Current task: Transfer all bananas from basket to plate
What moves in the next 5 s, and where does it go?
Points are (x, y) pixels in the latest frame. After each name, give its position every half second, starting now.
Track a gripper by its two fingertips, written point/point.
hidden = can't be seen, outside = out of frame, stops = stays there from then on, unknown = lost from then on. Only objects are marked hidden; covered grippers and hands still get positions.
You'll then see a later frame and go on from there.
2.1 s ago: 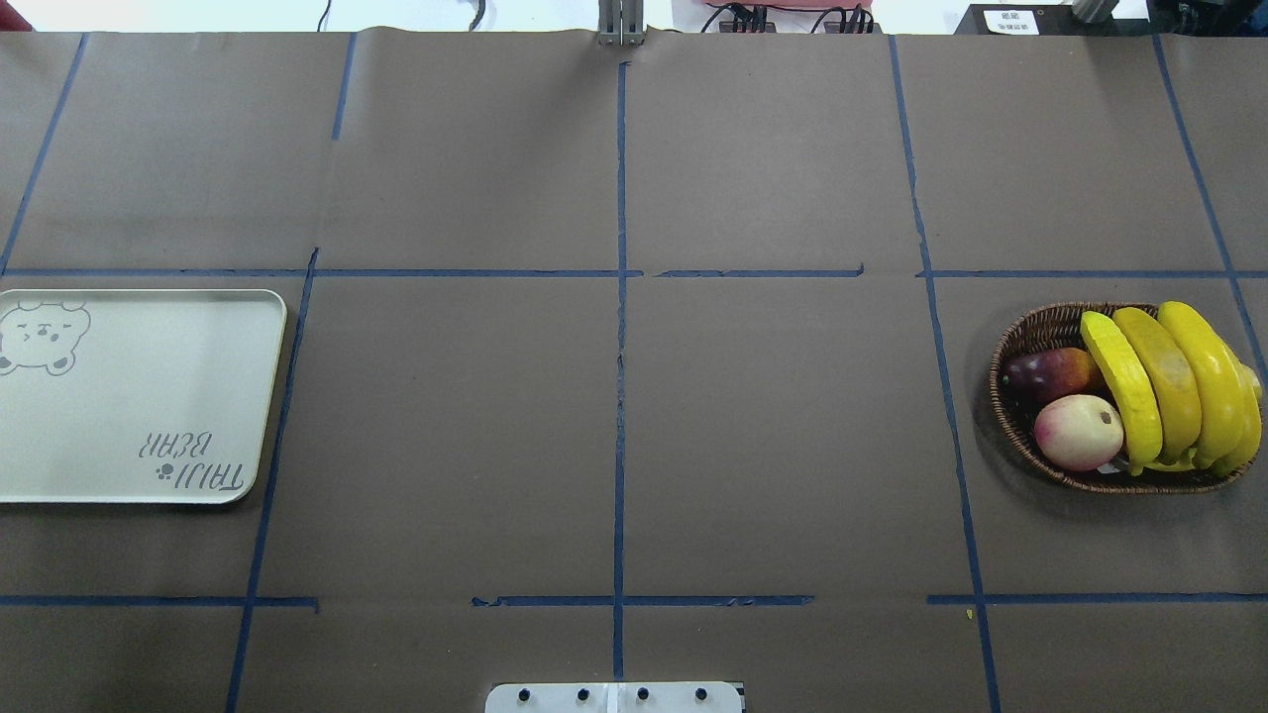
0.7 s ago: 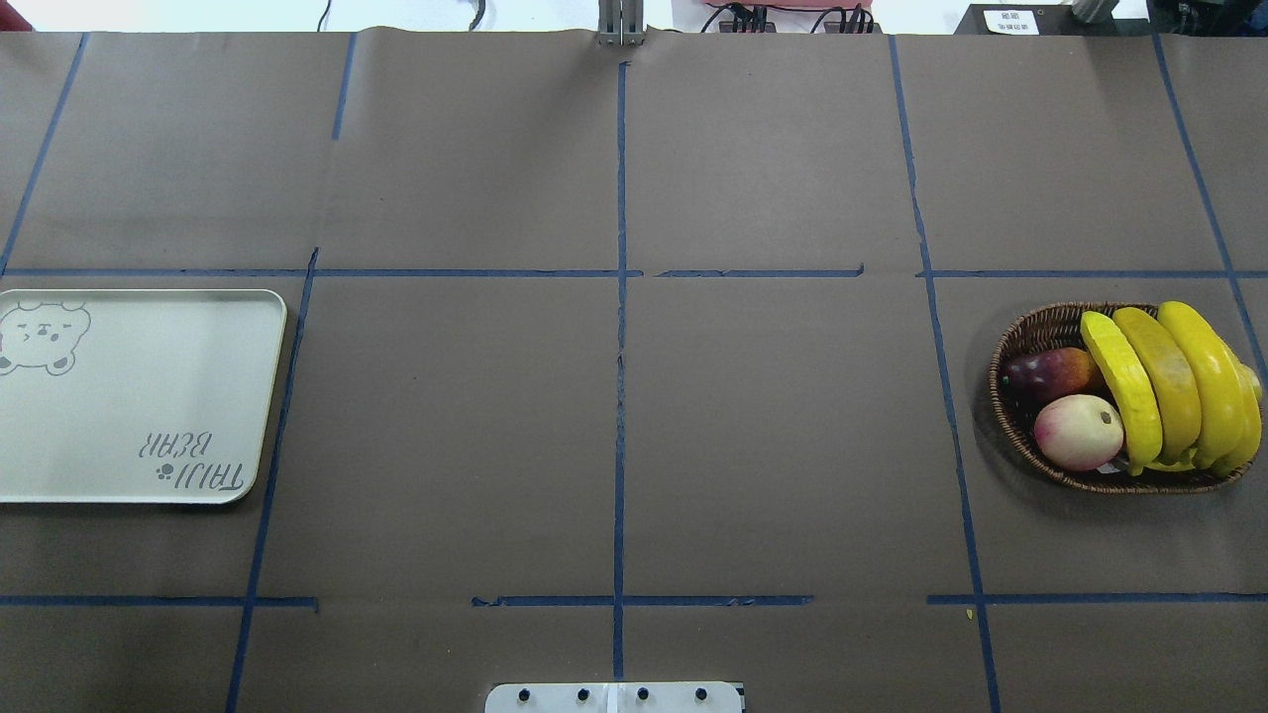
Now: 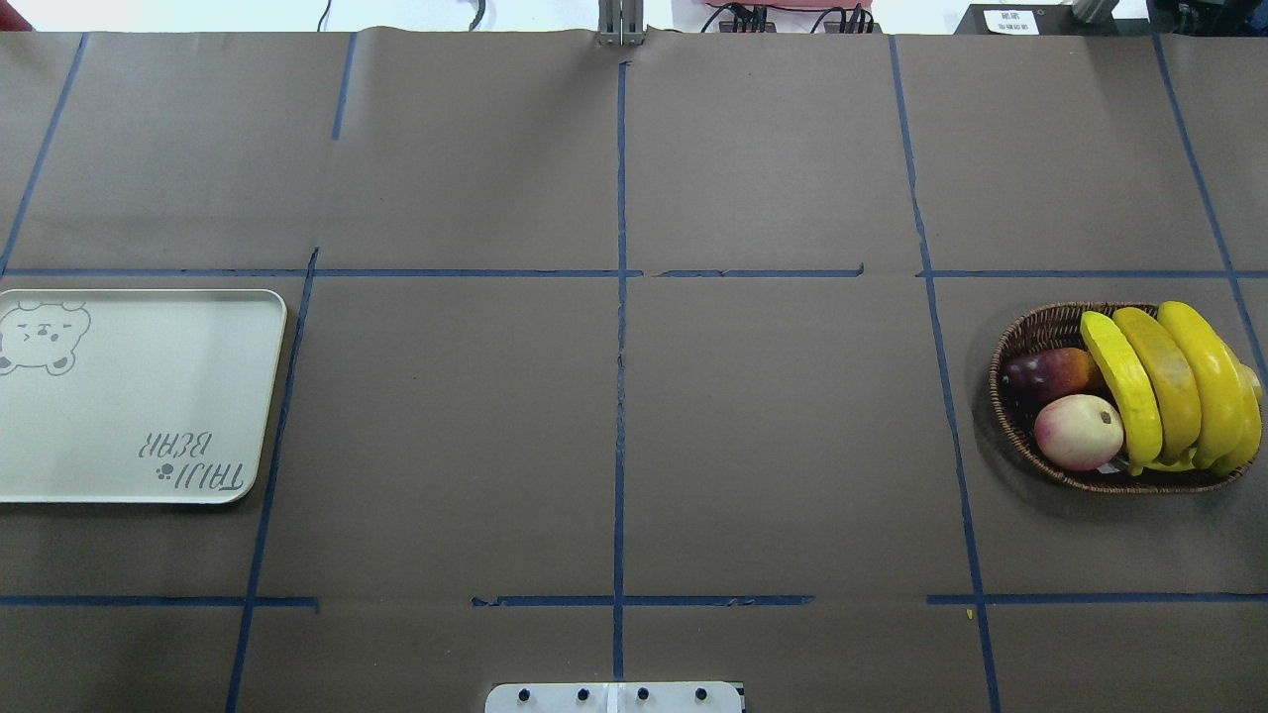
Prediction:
yellow banana: (1209, 382) (1209, 382) (1209, 382) (1209, 382) (1209, 382) (1209, 382) (1209, 382) (1210, 380) (1216, 377) (1232, 360) (1243, 322)
robot's right gripper: outside outside (1235, 276)/outside (1207, 332)/outside (1197, 353)/(1265, 345) (1198, 372)/(1261, 364) (1197, 392)/(1257, 384) (1201, 397)/(1249, 390) (1208, 395)/(1241, 389) (1213, 386)/(1244, 381) outside

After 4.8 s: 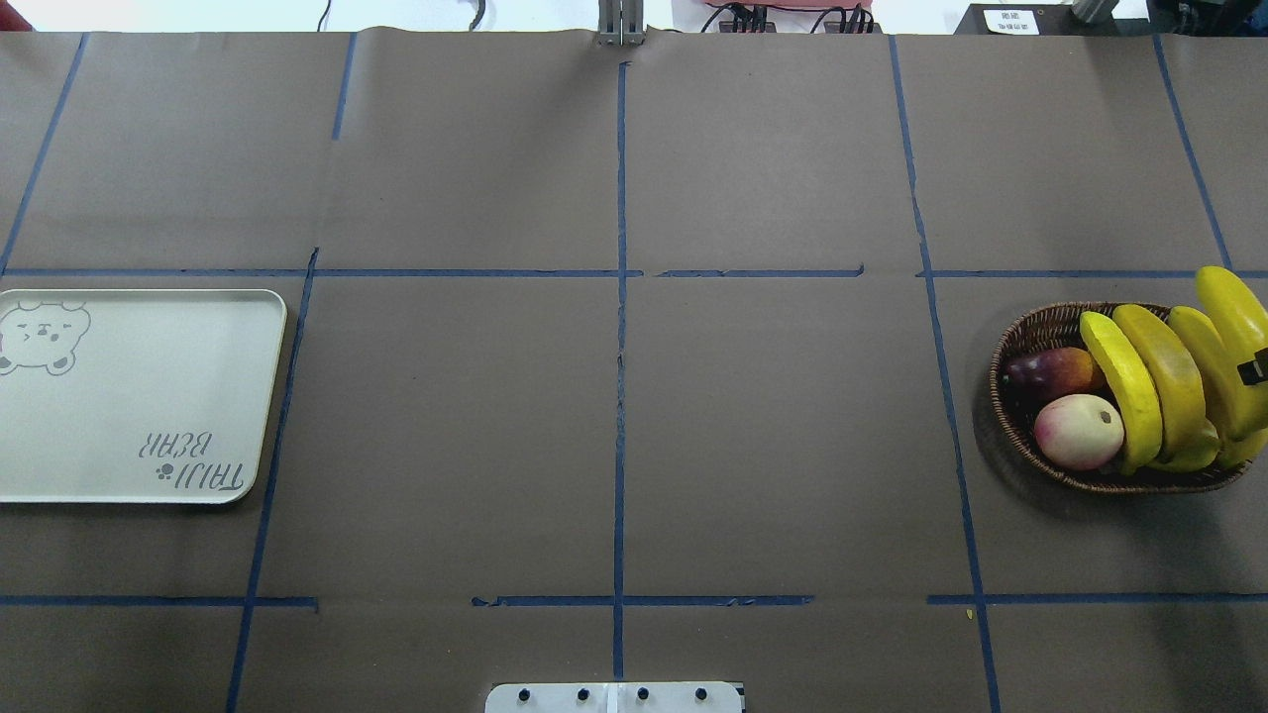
yellow banana: (1242, 349) (1245, 284) (1130, 276) (933, 308) (736, 340) (620, 358) (605, 361) (595, 374) (593, 363) (575, 326) (399, 311)
robot's left gripper: outside outside outside (57, 239)/(121, 213) (347, 249)/(397, 190) (495, 278)/(539, 204) (559, 320)/(607, 247) (583, 342)/(628, 277) (591, 302)/(609, 274) (550, 277)/(568, 249) (413, 266)/(431, 243)
robot's right gripper: (1245, 371)/outside outside (1118, 251)/(1145, 257) (866, 294)/(895, 301) (677, 365)/(709, 371) (601, 383)/(634, 387) (585, 388)/(619, 392) (578, 394)/(612, 397) (576, 398)/(610, 402) (558, 387)/(640, 401) (592, 344)/(673, 365)

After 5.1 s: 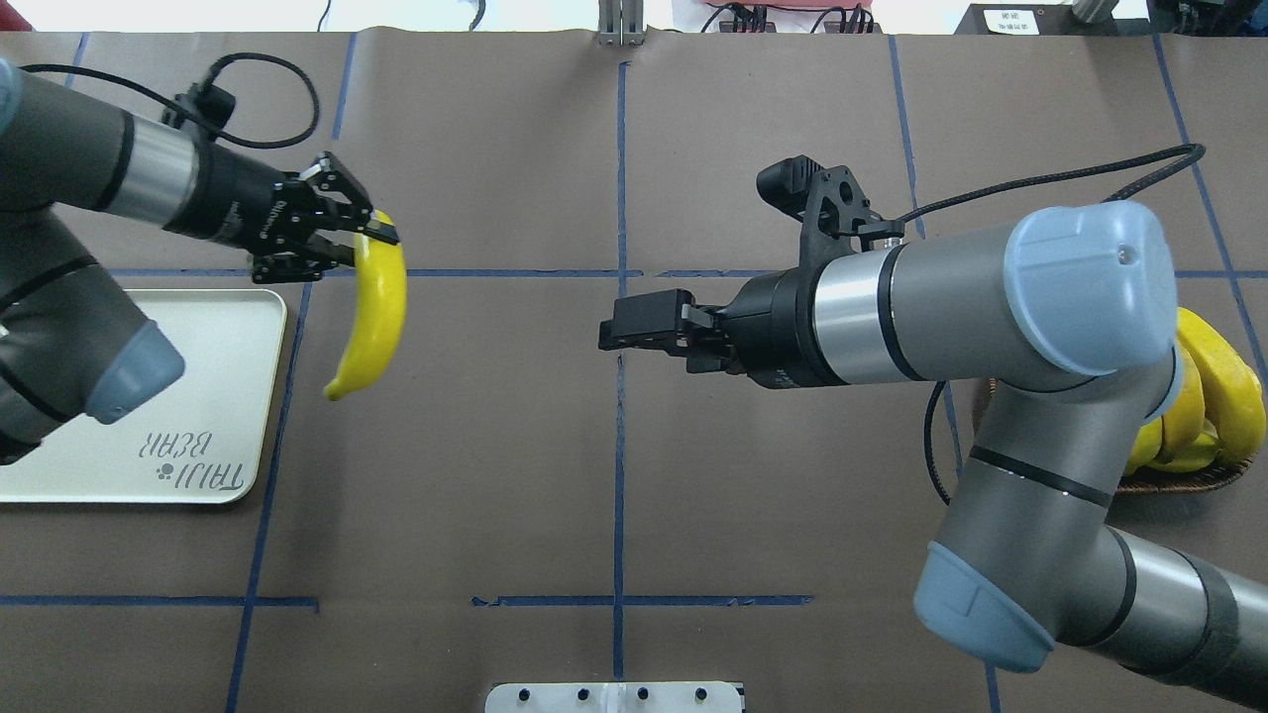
yellow banana: (373, 309) (214, 348) (56, 386) (16, 393) (25, 398) stops
robot's left gripper: (375, 266)/(394, 243) (112, 331)/(134, 318) (16, 367)/(42, 356) (12, 363)/(39, 353) (8, 359)/(37, 350) outside/(51, 340) outside/(51, 313) outside/(59, 300) stops
robot's right gripper: (608, 336)/(688, 358) (755, 266)/(831, 286) (848, 252)/(925, 260) (859, 252)/(936, 259) (861, 255)/(938, 261) (875, 260)/(951, 266) (1027, 311)/(1101, 305) (1136, 353)/(1217, 344) (1153, 381)/(1237, 370) (1144, 400)/(1218, 389) (1145, 408)/(1211, 397)

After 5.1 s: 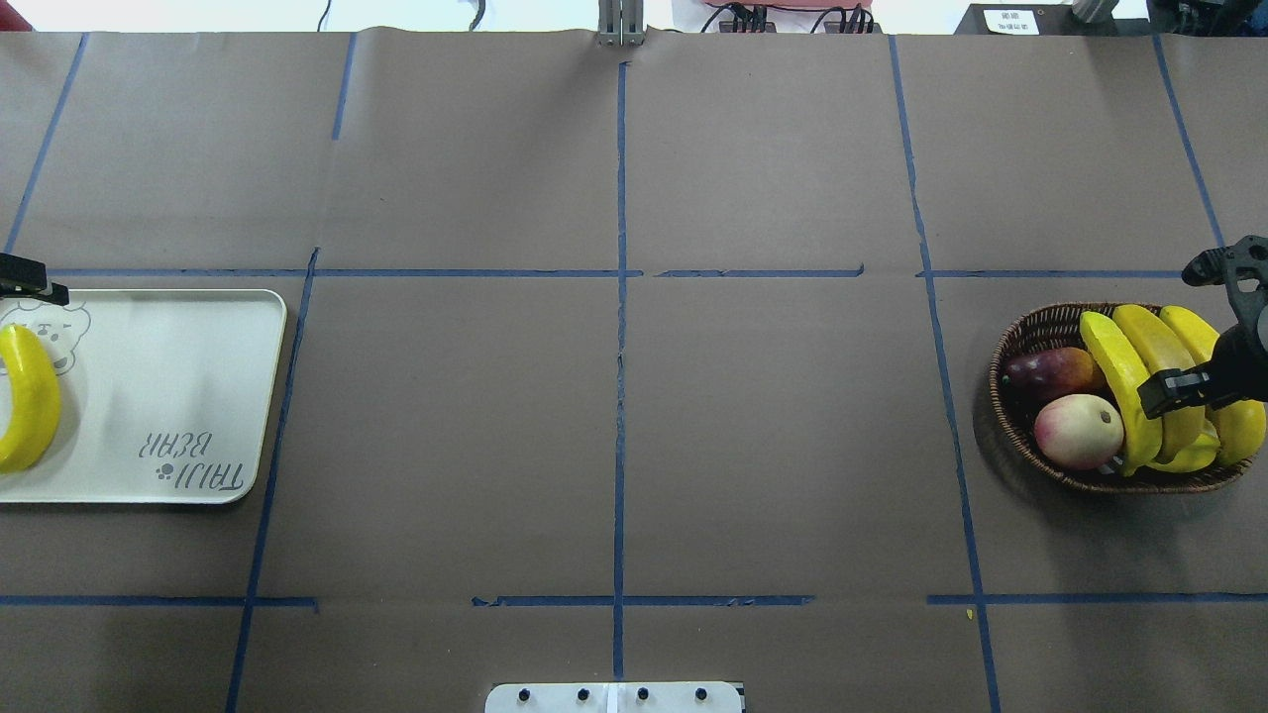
darker yellow banana: (1167, 380) (1171, 376) (1181, 363) (1192, 296) (999, 286) (793, 315) (633, 351) (618, 362) (598, 367) (566, 363) (424, 356)
robot's left gripper: outside/(63, 298) outside/(63, 298) outside/(62, 297) outside/(66, 294) (138, 272)/(195, 236) (380, 261)/(422, 194) (535, 317)/(580, 244) (590, 341)/(635, 270) (605, 327)/(626, 298) (598, 324)/(616, 302) (461, 286)/(478, 267)
robot's right gripper: (1146, 408)/(1211, 398) (1166, 402)/(1205, 396) (1196, 370)/(1232, 365) (1209, 323)/(1244, 320) (940, 312)/(970, 317) (689, 355)/(718, 364) (609, 390)/(639, 397) (598, 394)/(628, 401) (596, 396)/(626, 403) (581, 388)/(653, 406) (625, 326)/(702, 351)

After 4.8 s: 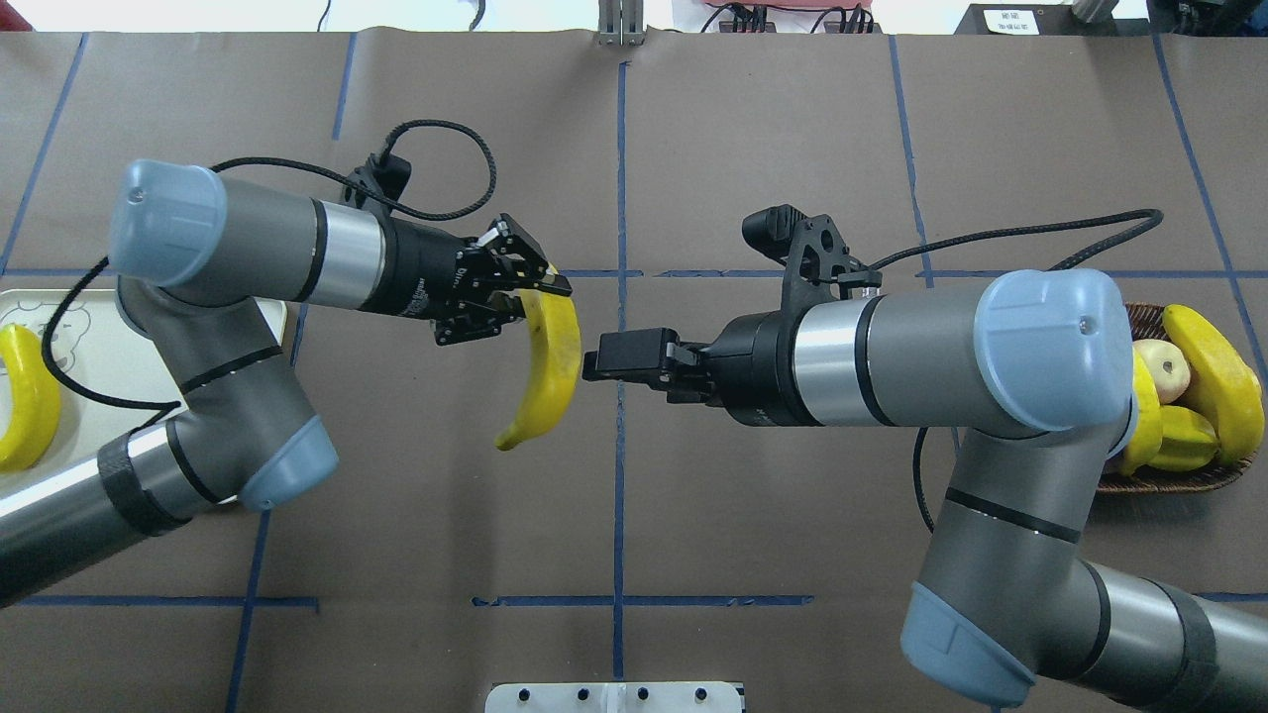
darker yellow banana: (547, 360) (265, 362) (68, 429) (79, 407) (90, 384) (95, 378) stops
yellow banana: (1220, 382) (1220, 382) hidden hidden hidden (1220, 382) (1220, 382) (1220, 382) (1220, 382) (1220, 382) (1183, 318)
robot's left gripper: (547, 308)/(564, 287) (282, 320)/(301, 308) (84, 393)/(108, 387) (62, 398)/(88, 392) (83, 335)/(109, 333) (53, 323)/(125, 318) (66, 295)/(137, 275) (117, 263)/(183, 230) stops
robot's right gripper: (591, 365)/(668, 387) (720, 261)/(798, 287) (869, 246)/(946, 250) (966, 248)/(1042, 243) (993, 259)/(1068, 253) (1013, 267)/(1088, 260) (1152, 303)/(1228, 281) (1232, 356)/outside (1201, 393)/outside (1204, 394)/(1246, 380) (1245, 360)/outside

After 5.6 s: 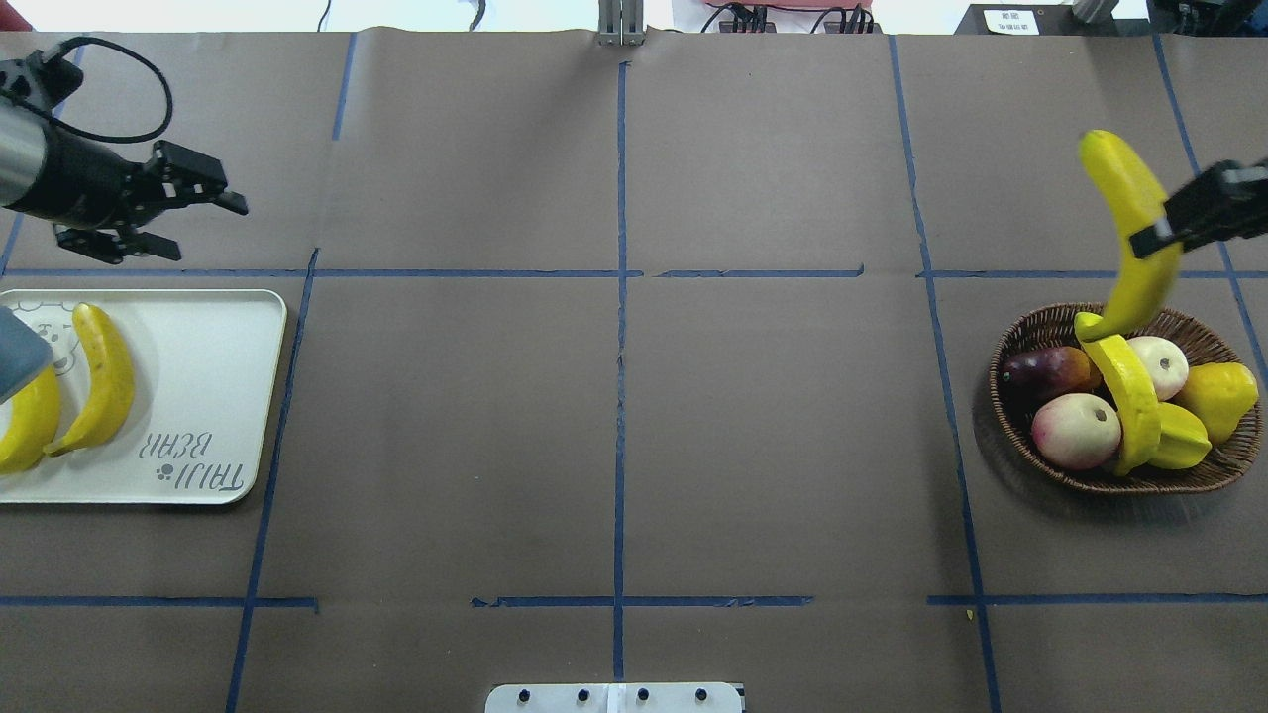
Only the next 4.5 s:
yellow banana: (1135, 234) (958, 281) (781, 328) (635, 369) (631, 381) (628, 382) (590, 368) (384, 361) (194, 372) (143, 376)
robot's left gripper: (179, 253)/(241, 212) (364, 234)/(417, 167) (492, 268)/(549, 195) (576, 321)/(636, 254) (607, 338)/(659, 288) (627, 328)/(650, 309) (589, 310)/(611, 290) (356, 306)/(381, 293) (181, 324)/(209, 315) (132, 322)/(167, 315)
robot's right gripper: (1134, 249)/(1160, 250) (807, 252)/(838, 257) (666, 357)/(696, 360) (622, 396)/(653, 395) (618, 396)/(649, 395) (609, 391)/(656, 390) (609, 360)/(693, 368) (765, 281)/(846, 304) (935, 290)/(1012, 296) (986, 302)/(1066, 304)

